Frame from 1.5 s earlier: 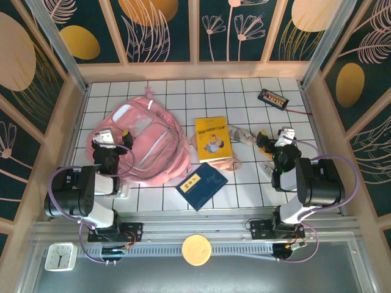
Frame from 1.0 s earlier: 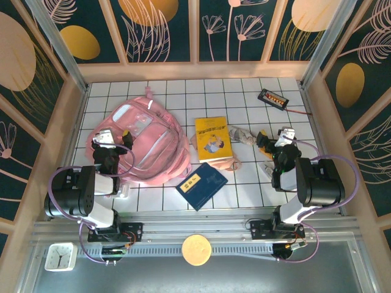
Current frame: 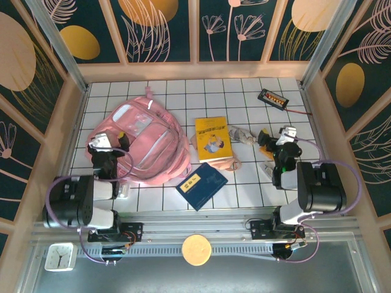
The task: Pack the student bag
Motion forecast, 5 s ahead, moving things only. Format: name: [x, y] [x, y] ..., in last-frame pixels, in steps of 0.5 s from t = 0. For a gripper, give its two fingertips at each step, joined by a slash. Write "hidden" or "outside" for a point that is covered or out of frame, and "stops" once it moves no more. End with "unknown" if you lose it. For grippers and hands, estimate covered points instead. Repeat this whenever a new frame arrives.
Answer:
pink backpack: [139, 141] [139, 141] [139, 141] [139, 141] [139, 141] [140, 139] [144, 134] [147, 133] [150, 134] [153, 134] [156, 136]
robot's left gripper: [98, 138]/[120, 133] [87, 126]/[108, 115] [128, 126]/[149, 123] [135, 142]/[156, 142] [148, 152]/[164, 156] [159, 150]/[160, 151] [155, 134]/[155, 134] [154, 130]/[155, 131] [152, 139]/[153, 139] [150, 132]/[151, 132] [150, 133]/[150, 133]
robot's right gripper: [265, 130]/[286, 133] [279, 87]/[297, 97] [211, 103]/[228, 109] [177, 121]/[189, 123] [175, 130]/[187, 133] [177, 133]/[188, 136] [184, 121]/[195, 125] [182, 124]/[192, 128] [182, 146]/[182, 146] [175, 158]/[182, 155] [198, 144]/[205, 132]

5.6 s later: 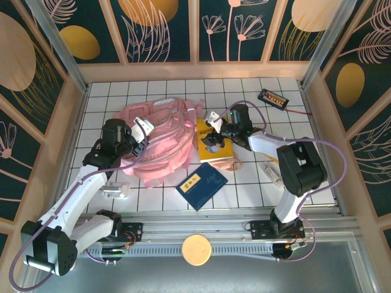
pink backpack: [156, 138] [156, 138] [156, 138] [156, 137] [155, 135] [155, 134] [156, 131] [162, 123] [165, 125] [167, 125] [168, 126]
yellow book: [214, 139] [214, 139] [214, 139] [214, 139] [214, 139] [214, 139] [215, 139] [215, 138] [220, 136] stops
peach fabric pouch: [216, 150] [216, 150] [216, 150] [216, 150] [216, 150] [216, 150] [216, 150] [216, 150] [221, 148] stops
robot's left gripper: [145, 132]/[146, 133] [145, 132]/[146, 133] [145, 132]/[145, 132] [144, 130]/[144, 130] [143, 130]/[144, 130] [144, 134]/[145, 134] [154, 130]/[154, 131] [171, 122]/[172, 122] [176, 122]/[177, 122] [176, 127]/[177, 127] [161, 124]/[181, 130]
robot's right gripper: [199, 137]/[204, 125] [195, 138]/[198, 128] [193, 132]/[196, 123] [194, 131]/[195, 128] [195, 130]/[195, 130] [198, 140]/[198, 140] [191, 151]/[191, 151] [183, 153]/[183, 153] [176, 154]/[182, 155] [194, 129]/[206, 133] [192, 120]/[192, 120]

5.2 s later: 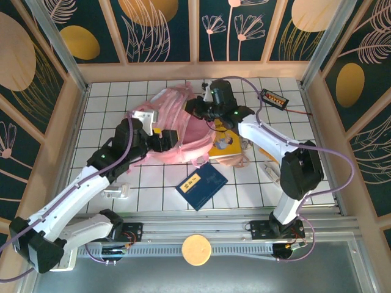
pink backpack: [169, 126] [169, 125] [169, 125] [167, 123] [168, 124] [168, 126] [169, 128] [167, 125] [165, 121] [166, 117] [166, 117]
robot's left gripper: [161, 131]/[176, 132] [172, 153]/[183, 153] [176, 154]/[181, 154] [170, 151]/[170, 151] [151, 155]/[151, 155] [126, 151]/[127, 151] [113, 129]/[124, 126] [161, 121]/[174, 130] [162, 118]/[163, 118] [157, 109]/[157, 109] [160, 114]/[160, 114]
robot's right gripper: [185, 108]/[185, 108] [181, 108]/[181, 108] [180, 108]/[181, 108] [182, 108]/[183, 108] [192, 110]/[193, 111] [193, 112]/[194, 113] [189, 102]/[190, 103] [178, 96]/[179, 96] [176, 95]/[179, 97] [221, 104]/[233, 109] [231, 131]/[243, 133]

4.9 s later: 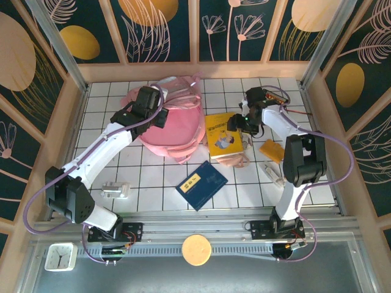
yellow book: [224, 135] [222, 135] [221, 134] [221, 131] [221, 128] [227, 126] [232, 125] [233, 124] [228, 123] [218, 122] [201, 121]
robot's left gripper: [159, 111]/[159, 111] [165, 121]/[166, 121] [168, 124]/[168, 124] [168, 127]/[168, 127] [167, 123]/[167, 123] [169, 106]/[176, 108] [173, 124]/[186, 132] [175, 115]/[186, 123] [179, 124]/[180, 124] [177, 113]/[178, 113] [171, 104]/[172, 104]
robot's right gripper: [229, 130]/[242, 132] [230, 135]/[240, 137] [227, 134]/[235, 137] [220, 136]/[226, 138] [222, 132]/[224, 133] [223, 129]/[224, 130] [239, 125]/[240, 126] [235, 126]/[236, 128] [232, 121]/[233, 122] [227, 123]/[228, 124] [213, 124]/[214, 126]

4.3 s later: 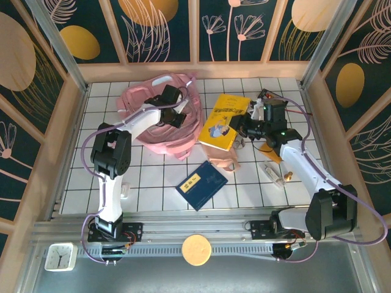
pink backpack: [162, 114] [164, 117] [166, 120] [167, 121] [167, 120] [165, 120] [161, 119] [156, 119] stops
yellow book: [225, 122] [208, 122] [190, 121] [180, 118] [175, 115] hidden hidden hidden hidden hidden hidden
robot's left gripper: [178, 121]/[179, 121] [172, 105]/[172, 105] [172, 102]/[172, 102] [174, 101]/[174, 101] [171, 95]/[172, 95] [165, 94]/[165, 94] [162, 114]/[169, 113] [175, 150]/[190, 153] [179, 170]/[191, 174] [188, 178]/[190, 179] [191, 180]/[191, 180]
robot's right gripper: [227, 123]/[229, 124] [217, 124]/[218, 126] [196, 129]/[197, 131] [171, 111]/[173, 115] [175, 110]/[187, 118] [179, 126]/[194, 125] [202, 157]/[216, 164] [210, 185]/[222, 196] [208, 186]/[218, 197] stops

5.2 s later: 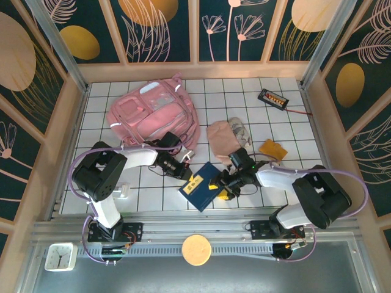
pink backpack: [156, 119] [156, 119] [156, 119] [156, 119] [156, 120] [156, 120] [156, 120] [158, 124] [162, 128] [167, 129] [170, 130]
dark blue book: [205, 187] [211, 176] [218, 166] [220, 159] [219, 155] [217, 151] [214, 149] [197, 137] [186, 132] [181, 131] [178, 131]
robot's left gripper: [191, 179]/[192, 179] [195, 182]/[195, 182] [190, 178]/[197, 178] [173, 116]/[192, 125] [164, 120]/[179, 129] [171, 125]/[181, 132] [176, 122]/[176, 122] [166, 103]/[167, 103] [168, 104]/[168, 104] [170, 105]/[170, 105] [162, 102]/[175, 102]
robot's right gripper: [210, 187]/[217, 195] [207, 162]/[211, 166] [216, 164]/[217, 164] [229, 150]/[230, 151] [227, 147]/[228, 148] [224, 142]/[225, 143] [222, 140]/[223, 140] [210, 127]/[211, 128] [182, 119]/[182, 120] [174, 112]/[183, 123] [209, 135]/[222, 147]

